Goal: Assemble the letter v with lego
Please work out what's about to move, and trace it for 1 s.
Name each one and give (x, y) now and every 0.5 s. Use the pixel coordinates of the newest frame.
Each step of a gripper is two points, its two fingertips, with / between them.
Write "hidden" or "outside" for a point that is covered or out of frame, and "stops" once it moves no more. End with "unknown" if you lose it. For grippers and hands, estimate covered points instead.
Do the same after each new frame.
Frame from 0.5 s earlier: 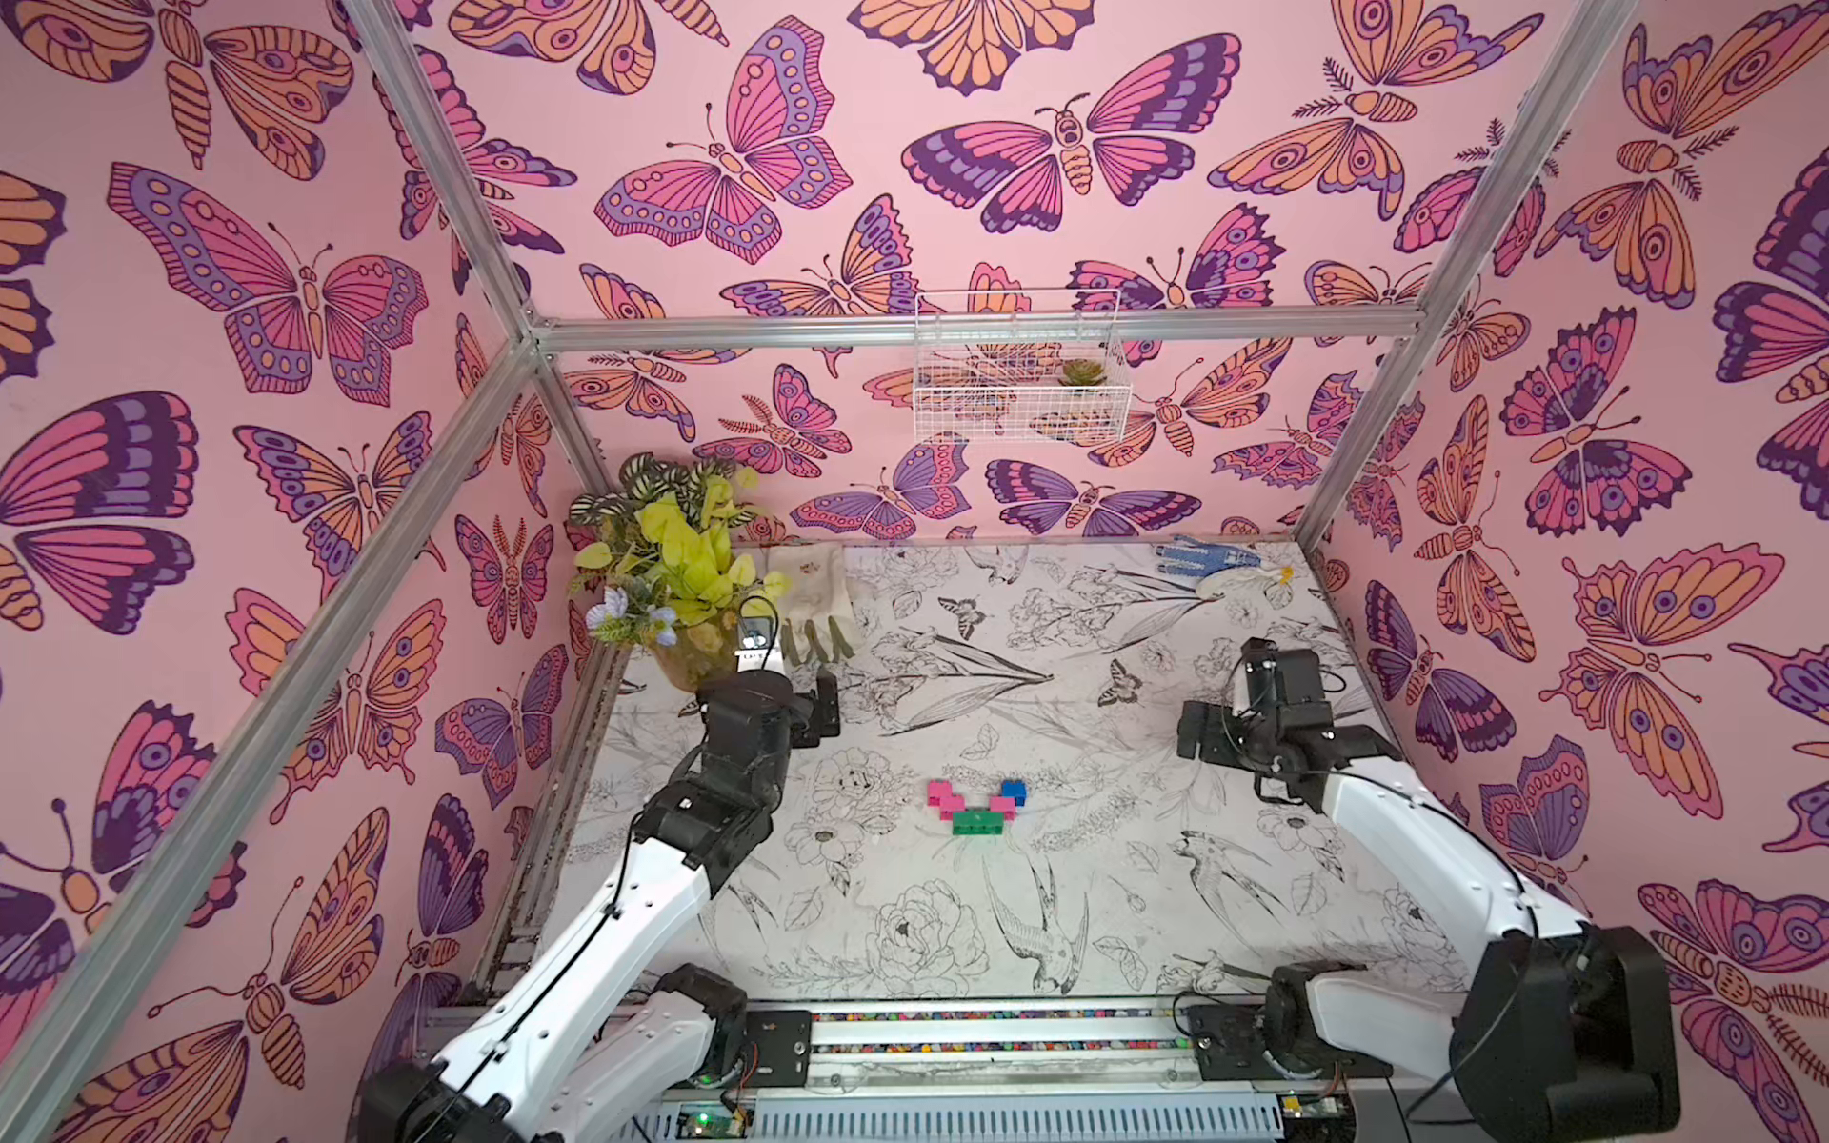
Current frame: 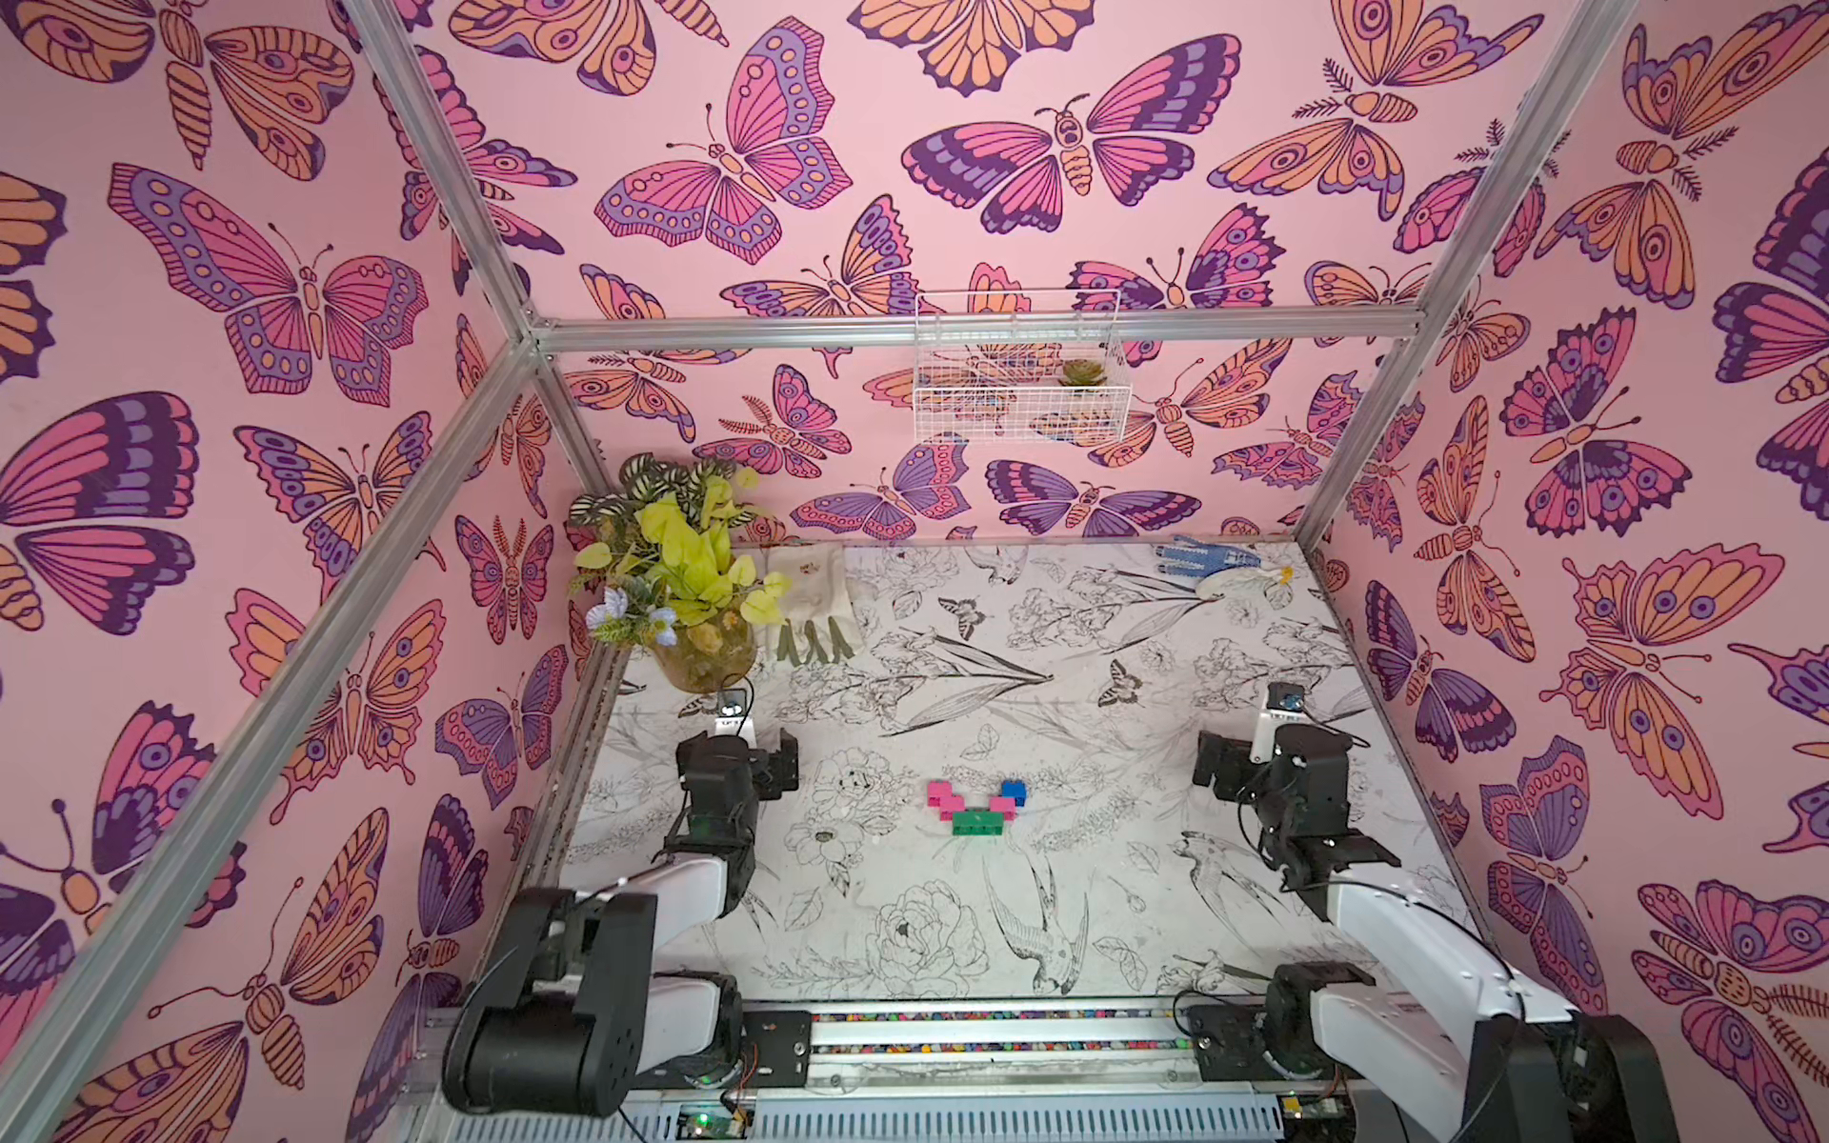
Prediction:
robot's left gripper: (709, 735)/(782, 733) (713, 712)/(784, 709) (708, 701)/(779, 696)
robot's right gripper: (1201, 736)/(1275, 746) (1205, 716)/(1278, 726) (1186, 675)/(1256, 679)

